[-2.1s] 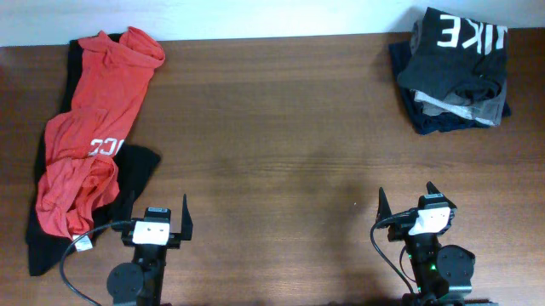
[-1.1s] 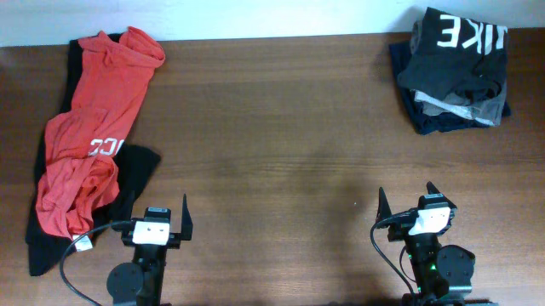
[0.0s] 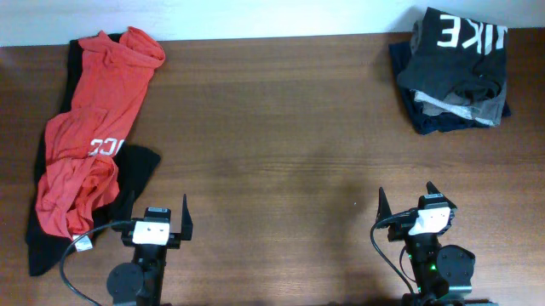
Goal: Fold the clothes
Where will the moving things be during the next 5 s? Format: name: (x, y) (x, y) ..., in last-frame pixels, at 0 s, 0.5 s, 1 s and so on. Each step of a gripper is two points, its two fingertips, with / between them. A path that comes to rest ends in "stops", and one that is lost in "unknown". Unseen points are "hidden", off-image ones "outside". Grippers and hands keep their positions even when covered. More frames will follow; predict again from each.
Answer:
robot's left gripper: (135, 193)/(183, 196) (135, 193)/(183, 196) (135, 192)/(183, 196) (139, 182)/(189, 191) (143, 165)/(193, 178) (135, 126)/(185, 139) (132, 121)/(183, 134) (114, 139)/(159, 132) (103, 155)/(131, 147) (94, 176)/(119, 165) (120, 167)/(120, 167)
robot's right gripper: (382, 189)/(427, 184) (382, 189)/(427, 184) (382, 187)/(427, 182) (373, 186)/(419, 172) (377, 166)/(426, 148) (373, 142)/(418, 123) (361, 149)/(399, 118) (332, 140)/(360, 116) (297, 149)/(316, 134) stops

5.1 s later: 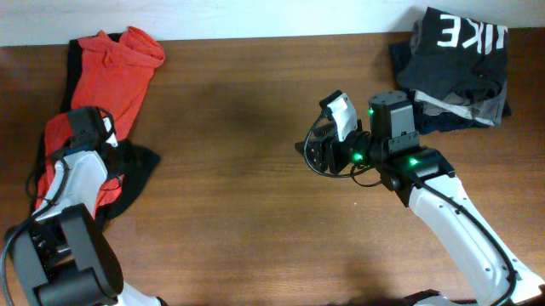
red T-shirt with white print: (92, 134) (155, 113) (218, 92) (246, 85) (250, 88) (250, 90) (251, 91) (268, 91) (313, 102) (295, 127) (276, 153)
robot's left gripper: (125, 164)/(125, 164) (117, 56)/(117, 56) outside outside outside outside outside outside outside (174, 56)/(174, 56) (167, 56)/(167, 56)
robot's right gripper: (297, 146)/(314, 132) (300, 132)/(317, 119) (331, 113)/(354, 103) (323, 113)/(342, 96) (279, 138)/(296, 114) (235, 122)/(261, 102) (289, 98)/(289, 98) (376, 76)/(376, 76) (451, 100)/(451, 100) (502, 141)/(502, 141) (387, 79)/(387, 79)

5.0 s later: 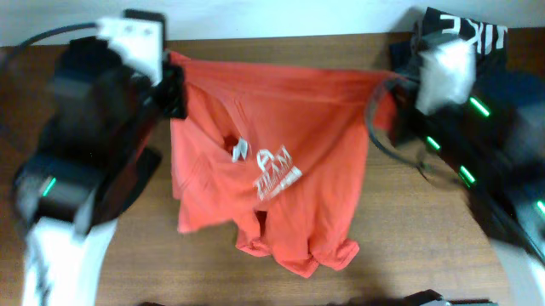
red T-shirt with white print: (276, 153) (271, 157) (266, 160) stops
robot's left gripper: (167, 56)/(167, 56) (195, 60)/(195, 60) (173, 58)/(190, 59) (200, 43)/(230, 53) (288, 69)/(306, 92) (294, 74)/(310, 96) (295, 76)/(311, 96) (301, 81)/(308, 90) (301, 84)/(301, 84) (286, 40)/(286, 40) (283, 34)/(283, 34)
robot's right gripper: (387, 79)/(387, 79) (310, 68)/(310, 68) (285, 67)/(312, 61) (340, 68)/(381, 66) (381, 84)/(422, 92) (382, 84)/(423, 91) (382, 81)/(423, 88) (382, 81)/(423, 88) (381, 83)/(423, 90) (381, 97)/(421, 105) (365, 135)/(401, 144)

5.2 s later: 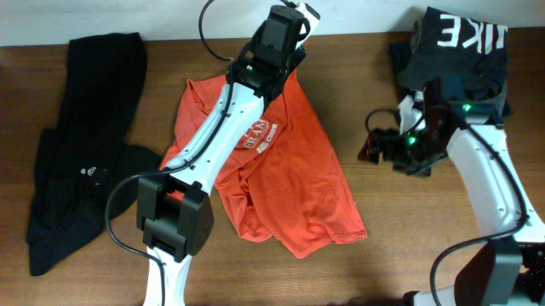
red T-shirt with white print: (264, 160) (263, 159) (263, 158) (263, 158) (263, 157) (280, 124) (319, 82) (290, 127) (249, 182) (264, 170) (279, 158)
robot's left gripper: (279, 33)/(279, 33) (265, 30)/(265, 30) (263, 30)/(263, 30) (263, 31)/(263, 31) (263, 32)/(263, 32) outside outside outside outside (140, 26)/(140, 26) (183, 37)/(183, 37)
robot's right gripper: (360, 158)/(392, 168) (354, 206)/(381, 215) (350, 211)/(376, 217) (352, 220)/(368, 225) (356, 220)/(357, 220) (409, 115)/(409, 115) outside outside outside (485, 86)/(486, 86) (393, 58)/(393, 58)

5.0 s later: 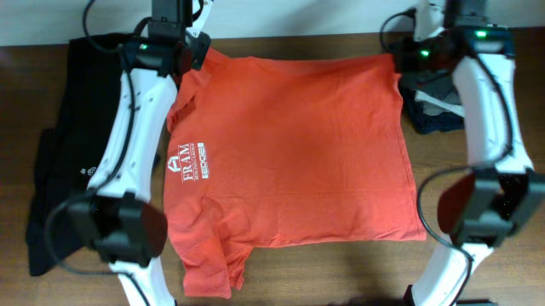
robot's left gripper: (183, 37)/(183, 37) (180, 10)/(180, 10) (184, 41)/(184, 41) (180, 83)/(180, 83) (190, 105)/(190, 105) (194, 128)/(195, 129) (188, 136)/(197, 140) (170, 97)/(192, 101) (177, 126)/(198, 127) (218, 192)/(239, 193) (207, 234)/(233, 232)
robot's right gripper: (393, 58)/(393, 58) (385, 35)/(385, 35) (386, 61)/(386, 61) (392, 94)/(393, 94) (399, 111)/(399, 111) (394, 126)/(402, 127) (394, 131)/(408, 134) (418, 96)/(434, 99) (438, 149)/(457, 156) (414, 189)/(431, 198) (405, 191)/(424, 199)

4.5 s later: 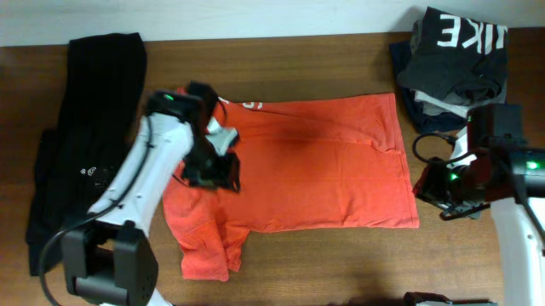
red T-shirt with white print: (279, 168) (279, 168) (279, 168) (279, 168) (279, 168) (280, 167) (280, 167) (280, 167) (280, 167) (280, 163) (281, 154)
robot's left gripper: (218, 192)/(239, 193) (207, 234)/(233, 232) (217, 255)/(243, 256) (218, 265)/(244, 268) (227, 272)/(227, 272) (230, 252)/(230, 252) (231, 247)/(231, 247) (231, 246)/(231, 246) (231, 245)/(231, 245) (227, 242)/(227, 242) (210, 214)/(210, 214)
robot's right gripper: (414, 189)/(431, 198) (405, 191)/(424, 199) (403, 191)/(422, 198) (403, 190)/(422, 198) (404, 190)/(422, 197) (398, 205)/(415, 213) (396, 209)/(413, 216) (402, 213)/(419, 221) (398, 222)/(419, 232) (400, 224)/(403, 225) (405, 216)/(405, 216)

